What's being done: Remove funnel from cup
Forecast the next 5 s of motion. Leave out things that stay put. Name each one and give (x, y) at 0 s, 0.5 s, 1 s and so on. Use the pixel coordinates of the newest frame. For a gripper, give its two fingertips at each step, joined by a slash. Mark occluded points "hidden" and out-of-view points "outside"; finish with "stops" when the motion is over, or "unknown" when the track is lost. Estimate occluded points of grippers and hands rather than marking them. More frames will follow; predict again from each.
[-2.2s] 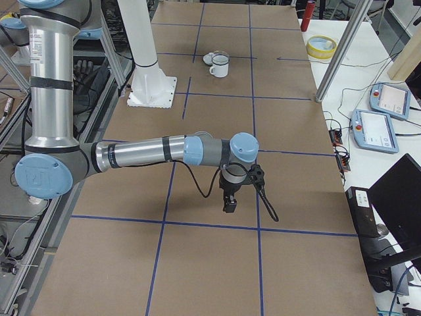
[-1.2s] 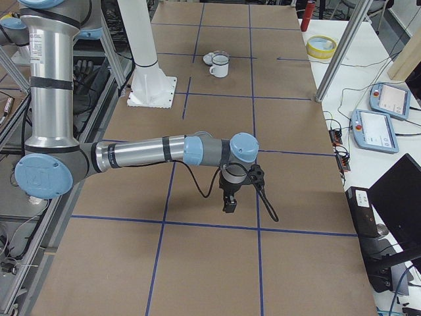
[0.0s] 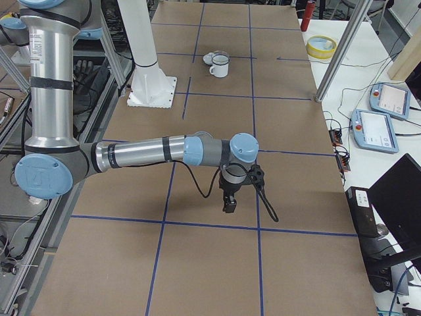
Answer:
clear glass funnel: (220, 58) (220, 58) (220, 58) (220, 58) (225, 50) (230, 41) (244, 37) (266, 42) (276, 51) (275, 60) (275, 67)
robot's left gripper: (249, 9)/(249, 14) (235, 41)/(238, 46) (222, 57)/(225, 65) (220, 62)/(222, 68) (220, 64)/(220, 64) (223, 50)/(223, 50) (249, 35)/(249, 35) (275, 41)/(275, 41) (284, 51)/(285, 51) (280, 61)/(280, 61) (278, 63)/(280, 61)

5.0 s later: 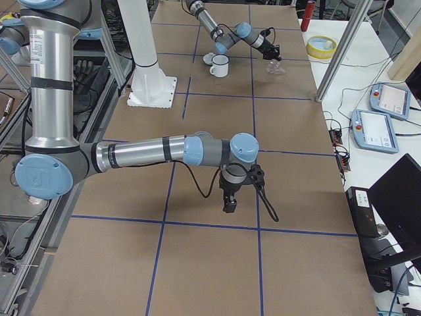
white lid with knob: (211, 59) (211, 59) (211, 59) (211, 59) (211, 59) (211, 59) (211, 59) (211, 59) (212, 57) (214, 53) (216, 48)
robot's left gripper: (278, 63)/(280, 61) (272, 59)/(282, 55) (256, 44)/(264, 43) (231, 26)/(235, 30) (218, 32)/(220, 37) (213, 46)/(213, 54) (211, 52)/(211, 59) (210, 54)/(210, 61) (210, 57)/(210, 60) (210, 50)/(210, 53) (211, 37)/(211, 40)

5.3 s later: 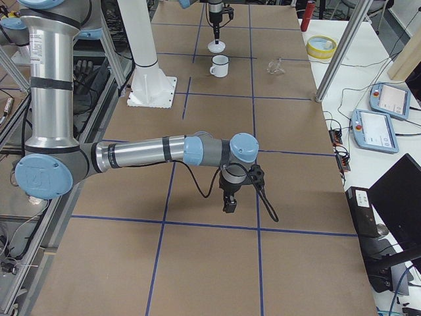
white lid with knob: (216, 46) (218, 49) (220, 53) (222, 56) stops
robot's left gripper: (215, 43)/(216, 46) (220, 52)/(221, 55) (221, 53)/(221, 56) (221, 53)/(221, 57) (221, 54)/(221, 57) (221, 54)/(221, 57) (221, 55)/(221, 58) (220, 55)/(221, 58) (220, 55)/(220, 58) (219, 55)/(219, 60) (220, 51)/(221, 59)

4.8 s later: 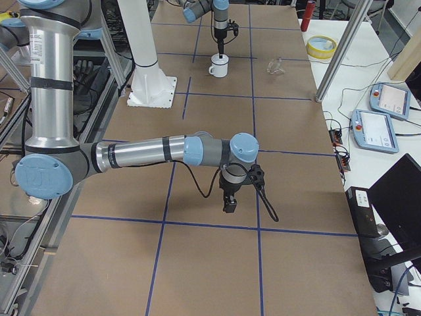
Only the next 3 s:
robot's left gripper: (219, 52)/(220, 60) (229, 41)/(228, 49) (241, 12)/(239, 18) outside outside stops

